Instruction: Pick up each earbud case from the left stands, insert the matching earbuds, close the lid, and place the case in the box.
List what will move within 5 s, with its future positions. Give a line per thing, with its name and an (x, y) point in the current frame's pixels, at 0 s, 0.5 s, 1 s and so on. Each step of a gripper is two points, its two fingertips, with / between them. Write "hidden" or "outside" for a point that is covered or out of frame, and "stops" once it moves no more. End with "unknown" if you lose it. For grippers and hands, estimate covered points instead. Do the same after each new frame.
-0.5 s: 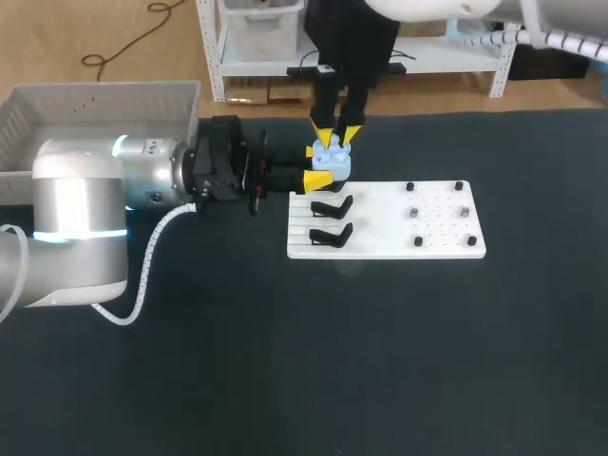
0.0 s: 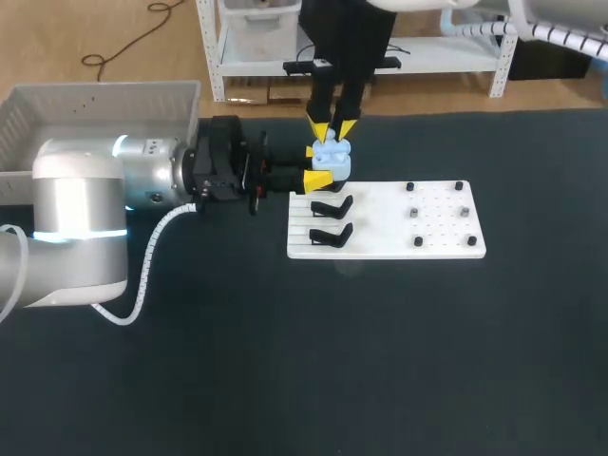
light blue earbud: (331, 136) (329, 139) (327, 143) (326, 147) (325, 149) (327, 149) (326, 153) (324, 156) (324, 157) (324, 157) hidden
robot's right gripper: (324, 141)/(335, 139) (326, 144)/(336, 142) (320, 146)/(330, 144) (320, 151)/(331, 149) (319, 154)/(329, 152) (321, 153)/(331, 151) (320, 157)/(330, 155) (300, 145)/(342, 136) (333, 108)/(392, 115) (340, 134)/(400, 140) (338, 146)/(399, 151)

